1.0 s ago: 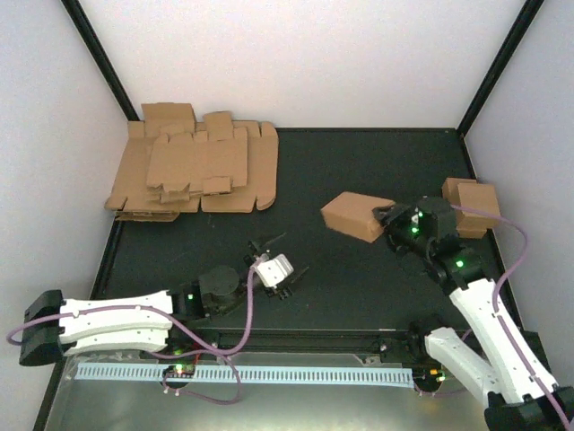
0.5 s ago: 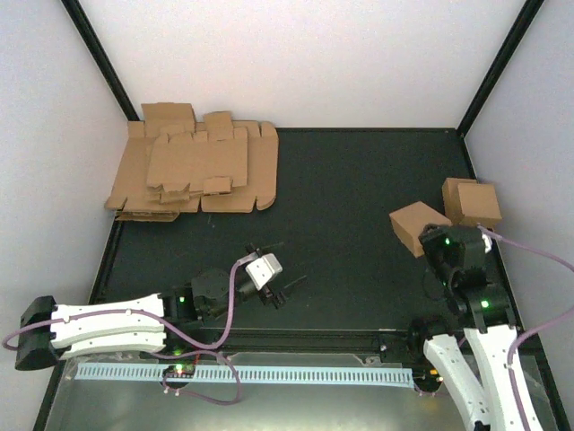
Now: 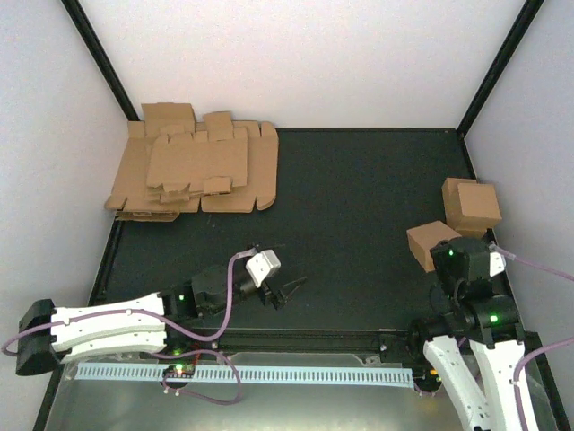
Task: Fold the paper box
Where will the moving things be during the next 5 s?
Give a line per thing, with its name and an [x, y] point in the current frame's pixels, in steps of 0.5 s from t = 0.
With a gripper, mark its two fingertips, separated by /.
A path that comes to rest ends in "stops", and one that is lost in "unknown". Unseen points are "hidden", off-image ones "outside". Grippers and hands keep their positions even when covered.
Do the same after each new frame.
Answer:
folded brown cardboard box: [435, 246] [461, 255] [473, 257] [474, 249] [469, 234] [469, 227] [462, 236] [460, 236] [460, 232] stops
small closed cardboard box: [476, 206] [476, 206] [476, 206] [476, 203] [471, 190] [468, 180] [468, 179] stops
closed cardboard box: [464, 207] [464, 207] [464, 207] [463, 204] [460, 191] [458, 183] stops
robot's right gripper: [444, 243]/[449, 260] [465, 254]/[472, 272] [472, 251]/[477, 269] [476, 237]/[480, 254] [477, 224]/[479, 241] [477, 217]/[478, 233] [466, 234]/[467, 267] [463, 248]/[467, 282] [470, 238]/[474, 265] [475, 230]/[479, 260] [484, 226]/[490, 260]

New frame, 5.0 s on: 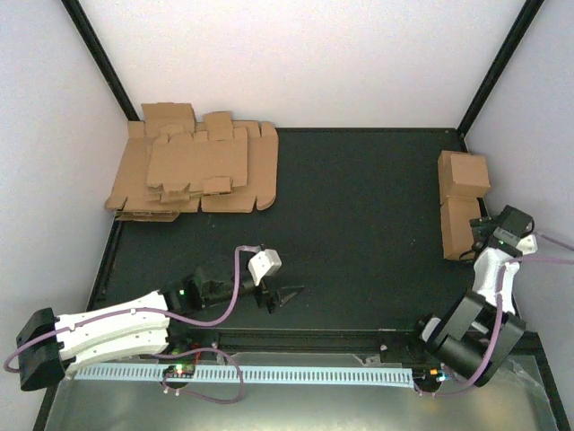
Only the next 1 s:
robot's left gripper: [287, 256]/[303, 288] [263, 235]/[288, 259] [198, 216]/[233, 219]
robot's right gripper: [485, 226]/[491, 260] [434, 187]/[462, 210] [374, 200]/[404, 203]

